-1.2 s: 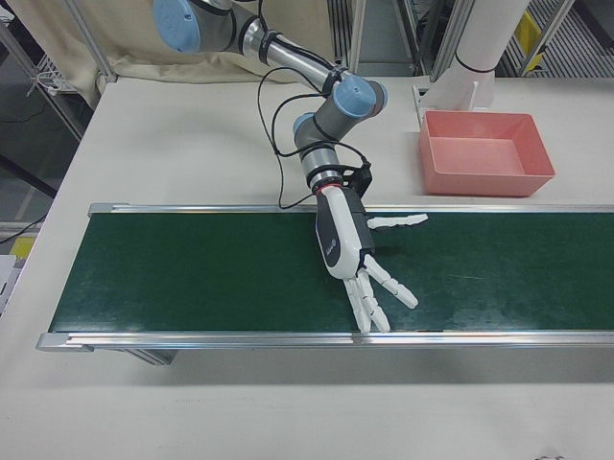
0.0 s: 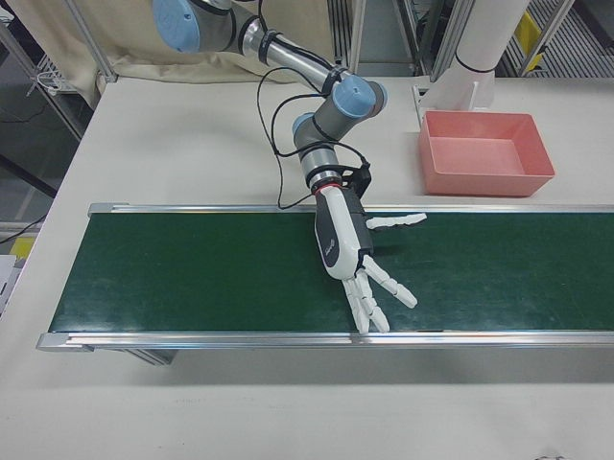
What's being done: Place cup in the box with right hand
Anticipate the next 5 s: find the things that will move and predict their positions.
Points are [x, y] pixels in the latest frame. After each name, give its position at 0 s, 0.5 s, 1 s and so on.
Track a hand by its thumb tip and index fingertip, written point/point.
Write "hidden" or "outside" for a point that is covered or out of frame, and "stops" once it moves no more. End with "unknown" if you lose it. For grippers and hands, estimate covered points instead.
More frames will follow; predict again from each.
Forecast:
blue plastic cup: hidden hidden hidden hidden hidden hidden [505, 258] [425, 256] [391, 241] [394, 215] [434, 175]
white five-fingered robot hand: [425, 217]/[414, 305] [420, 219]/[408, 307] [417, 221]/[403, 309] [416, 222]/[401, 311] [415, 222]/[400, 312] [415, 222]/[399, 312] [415, 224]/[400, 310] [416, 233]/[406, 299] [419, 224]/[413, 278] [424, 201]/[421, 250] [457, 160]/[462, 205]

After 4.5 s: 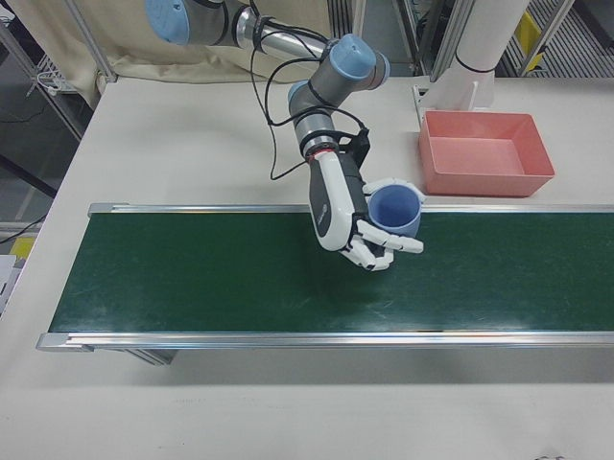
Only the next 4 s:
blue plastic cup: [394, 213] [437, 172] [479, 132] [521, 92] [519, 124] [515, 159] [514, 171] stops
white five-fingered robot hand: [424, 199]/[421, 248] [459, 157]/[465, 202] [495, 114]/[509, 155] [530, 72]/[553, 108] [517, 69]/[543, 117] [503, 66]/[532, 128] [424, 84]/[433, 162] [310, 114]/[286, 208] [206, 141]/[153, 250]

